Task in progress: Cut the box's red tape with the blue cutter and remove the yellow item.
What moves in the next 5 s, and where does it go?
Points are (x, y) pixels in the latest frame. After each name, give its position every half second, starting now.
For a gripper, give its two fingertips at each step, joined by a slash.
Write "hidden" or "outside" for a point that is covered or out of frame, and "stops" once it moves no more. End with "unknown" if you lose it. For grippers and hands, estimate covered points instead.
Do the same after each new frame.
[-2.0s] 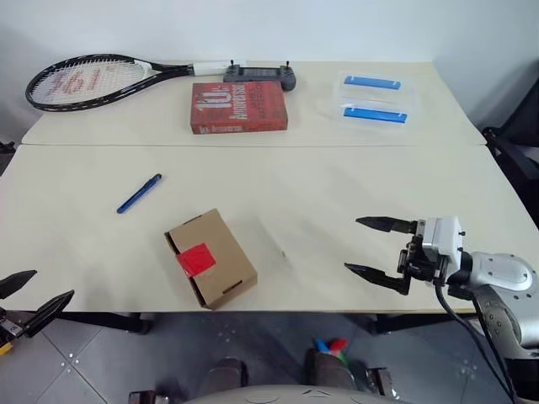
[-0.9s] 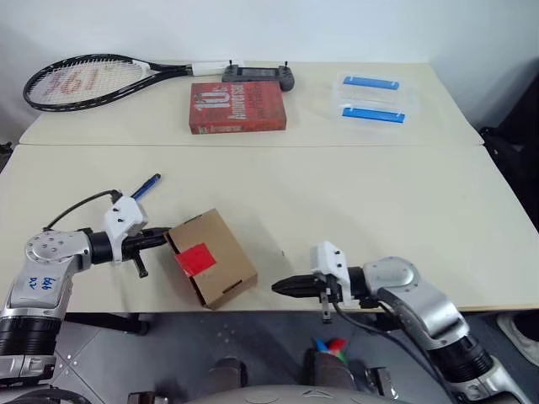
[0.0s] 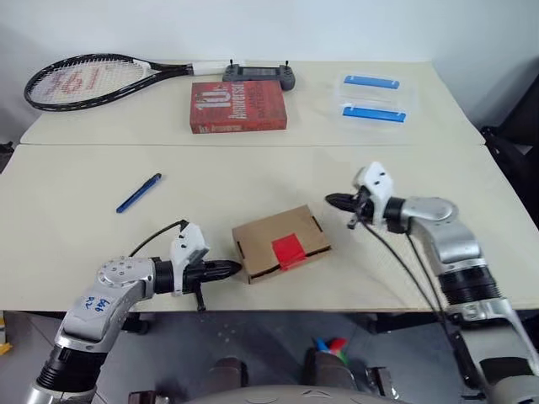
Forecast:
cardboard box with red tape: (281, 243) (283, 243) (289, 227) (295, 214) (291, 218) (292, 218) (293, 219) (296, 219) (302, 219) stops
blue cutter: (139, 194) (141, 193) (141, 192) (136, 194) (130, 198) (131, 197) (131, 197) (137, 196) (148, 195) (194, 247) (206, 272)
left gripper: (242, 265)/(242, 268) (247, 215)/(247, 219) (265, 246)/(265, 249) (255, 232)/(258, 237) (157, 227)/(169, 238) (136, 210)/(156, 223) (116, 194)/(142, 209) (128, 201)/(138, 208) (142, 203)/(144, 206) (185, 246)/(184, 251) (192, 265)/(194, 285)
right gripper: (325, 197)/(325, 200) (310, 280)/(310, 284) (315, 218)/(315, 222) (330, 194)/(329, 201) (366, 188)/(360, 207) (367, 193)/(360, 229) (369, 198)/(360, 252) (377, 197)/(361, 249) (375, 196)/(357, 247) (347, 219)/(341, 277) (341, 227)/(337, 284)

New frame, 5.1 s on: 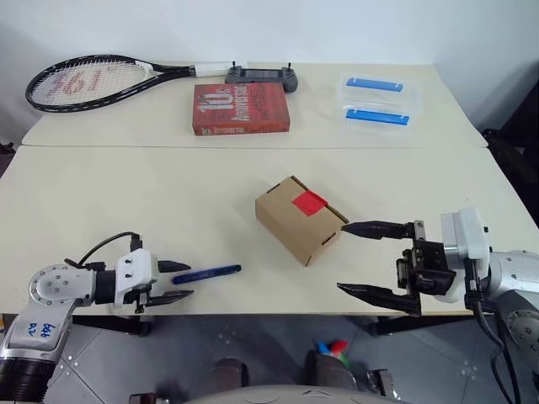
blue cutter: (206, 274) (207, 272) (212, 273) (250, 292) (294, 299) (300, 294) (302, 292) (302, 292) (305, 290) (313, 282) (326, 267)
left gripper: (191, 268)/(194, 291) (186, 261)/(193, 293) (198, 267)/(200, 278) (236, 287)/(235, 295) (278, 295)/(278, 304) (285, 290)/(285, 299) (287, 288)/(287, 297) (288, 288)/(288, 297) (289, 285)/(288, 295) (291, 276)/(291, 287) (305, 261)/(304, 271)
right gripper: (341, 228)/(337, 284) (343, 227)/(337, 282) (341, 225)/(335, 279) (335, 255)/(333, 311) (327, 295)/(326, 328) (330, 293)/(330, 297) (323, 288)/(323, 292) (311, 289)/(311, 293) (328, 282)/(326, 291) (359, 272)/(356, 285) (342, 265)/(341, 269)

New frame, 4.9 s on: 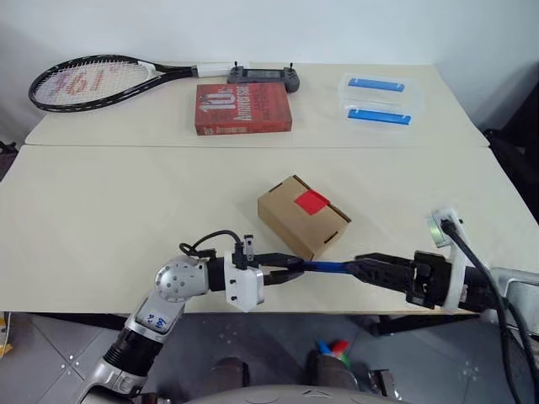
blue cutter: (326, 267) (324, 266) (323, 269) (322, 269) (320, 267) (374, 279) (467, 242) (392, 167) (346, 162) (340, 166) (337, 152)
left gripper: (305, 261)/(304, 271) (306, 260)/(305, 271) (307, 263)/(307, 274) (307, 263)/(307, 274) (305, 260)/(307, 276) (235, 248)/(240, 270) (243, 231)/(243, 235) (291, 199)/(291, 204) (296, 201)/(296, 205) stops
right gripper: (344, 264)/(344, 268) (333, 266)/(332, 270) (330, 267)/(329, 271) (328, 269)/(327, 274) (325, 268)/(324, 272) (394, 278)/(392, 283) (489, 248)/(488, 252) (403, 166)/(403, 171) (351, 159)/(351, 164) (347, 162)/(347, 167) (341, 149)/(342, 154)

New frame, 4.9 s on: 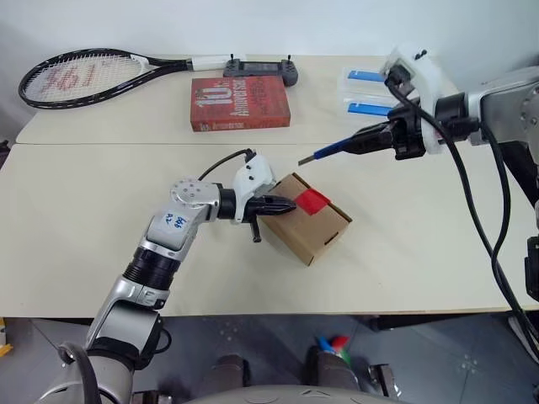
cardboard box with red tape: (304, 219) (303, 219) (302, 219) (304, 219) (304, 219) (304, 219) (304, 219) (297, 218) (297, 218) (292, 217) (293, 220)
blue cutter: (337, 148) (336, 168) (335, 179) (341, 182) (342, 186) (349, 197) (371, 195) (435, 156) (424, 200) (415, 206) (418, 206)
left gripper: (296, 204)/(296, 208) (295, 205)/(295, 209) (295, 206)/(295, 210) (297, 208)/(297, 212) (299, 209)/(299, 213) (301, 209)/(301, 214) (302, 210)/(302, 215) (276, 191)/(276, 195) (234, 238)/(234, 242) (239, 229)/(239, 233) (266, 239)/(267, 242)
right gripper: (342, 145)/(343, 150) (339, 166)/(340, 171) (339, 177)/(339, 182) (346, 181)/(346, 186) (347, 185)/(348, 190) (353, 196)/(354, 201) (378, 194)/(378, 199) (445, 160)/(443, 165) (435, 210)/(431, 213) (421, 188)/(414, 195) (334, 217)/(333, 222)

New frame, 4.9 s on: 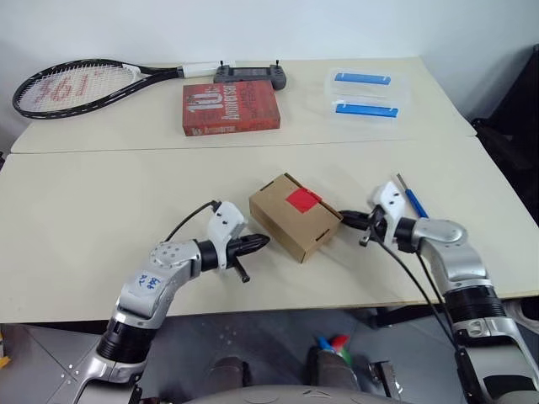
cardboard box with red tape: (296, 217) (282, 231) (279, 240) (280, 242) (282, 243) (283, 243) stops
left gripper: (269, 237)/(269, 241) (254, 245)/(255, 249) (234, 250)/(235, 254) (257, 238)/(257, 242) (279, 230)/(279, 234) stops
right gripper: (339, 212)/(338, 217) (316, 239)/(315, 244) (329, 233)/(324, 244) (328, 222)/(312, 236) (327, 227)/(305, 240) (332, 231)/(311, 245) (327, 229)/(307, 247) (330, 229)/(311, 250) (350, 224)/(328, 245) (333, 232)/(329, 238) (314, 245)/(314, 247)

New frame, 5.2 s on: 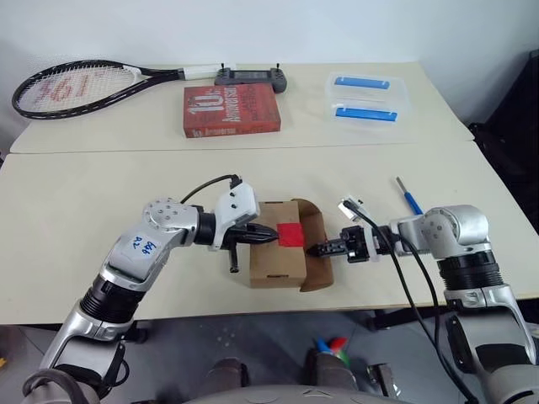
cardboard box with red tape: (286, 245) (286, 244) (335, 235) (355, 234) (343, 239) (342, 237) (346, 235) (364, 226) (391, 214) (394, 219) (391, 219)
left gripper: (279, 234)/(279, 238) (279, 233)/(279, 237) (324, 230)/(324, 234) (335, 228)/(335, 232) (324, 228)/(324, 233) (317, 230)/(317, 234) (322, 230)/(322, 234) (334, 230)/(334, 234) (352, 233)/(352, 237) (349, 239)/(349, 242) (382, 205)/(382, 210)
right gripper: (307, 250)/(307, 252) (304, 248)/(304, 251) (349, 229)/(349, 232) (377, 228)/(377, 231) (362, 239)/(362, 242) (353, 242)/(353, 245) (355, 240)/(355, 243) (373, 227)/(373, 230) (395, 208)/(397, 210) (399, 211)/(401, 214) (391, 211)/(392, 214)

